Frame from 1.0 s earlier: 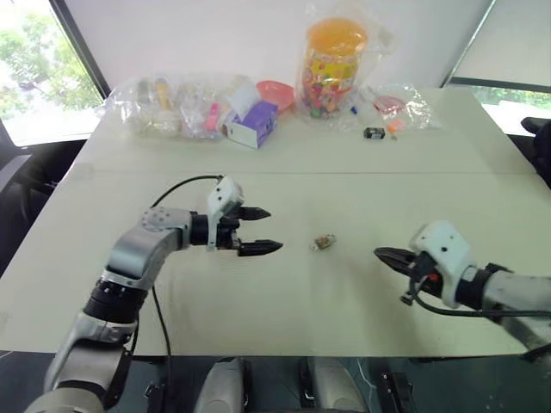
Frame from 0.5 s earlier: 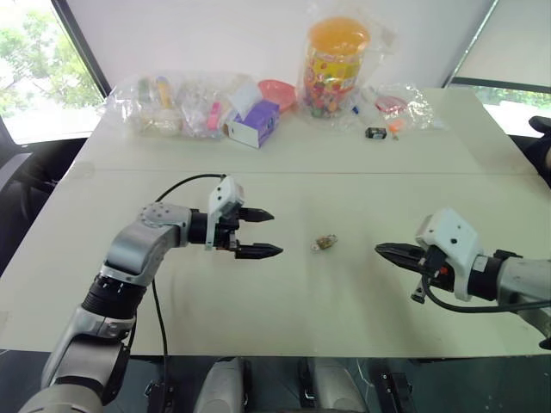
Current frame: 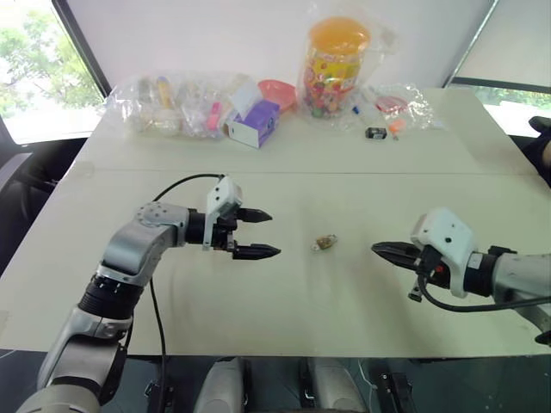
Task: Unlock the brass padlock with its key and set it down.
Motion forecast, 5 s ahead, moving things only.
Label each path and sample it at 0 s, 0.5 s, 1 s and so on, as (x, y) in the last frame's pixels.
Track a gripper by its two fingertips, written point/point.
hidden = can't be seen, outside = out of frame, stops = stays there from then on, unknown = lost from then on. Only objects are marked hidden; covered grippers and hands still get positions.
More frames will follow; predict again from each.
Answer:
brass padlock with key: (325, 242) (325, 242) (325, 242) (323, 240) (317, 241) (316, 236) (312, 220) (310, 208) (310, 210) (311, 214) (308, 219)
left gripper: (273, 218)/(282, 251) (272, 216)/(281, 249) (268, 216)/(279, 249) (266, 215)/(277, 248) (266, 213)/(278, 246) (275, 212)/(287, 241) (288, 209)/(296, 228) (295, 207)/(300, 220) (299, 210)/(301, 211) (300, 214)/(302, 215) (298, 220)/(301, 222)
right gripper: (373, 249)/(371, 247) (349, 224)/(347, 259) (332, 221)/(329, 254) (323, 219)/(321, 250) (316, 232)/(316, 247) (315, 229)/(315, 241) (312, 212)/(312, 225) (311, 200)/(310, 214) (310, 202)/(309, 216) (311, 206)/(310, 220) (306, 211)/(306, 226)

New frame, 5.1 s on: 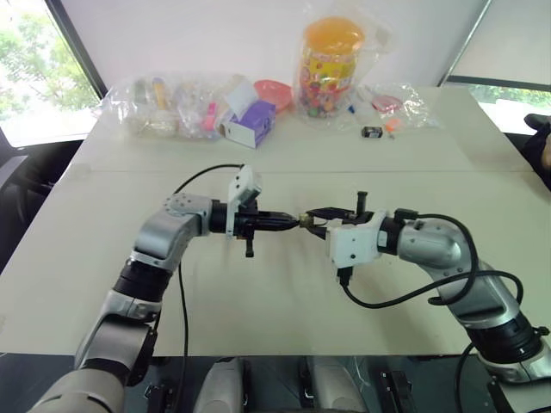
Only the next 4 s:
brass padlock with key: (307, 220) (307, 216) (309, 215) (308, 216) (300, 219) (302, 217) (305, 216) (317, 224) (331, 231)
left gripper: (298, 221)/(300, 223) (298, 204)/(309, 223) (303, 208)/(311, 217) (303, 212)/(310, 218) (295, 214)/(302, 220) (297, 211)/(304, 218) (299, 209)/(306, 216) (313, 218)/(319, 224) (328, 227)/(334, 231)
right gripper: (306, 212)/(306, 227) (306, 208)/(307, 224) (306, 208)/(306, 223) (311, 204)/(309, 221) (324, 187)/(317, 213) (318, 200)/(315, 213) (313, 211)/(313, 214) (339, 218)/(338, 222) (361, 223)/(359, 226)

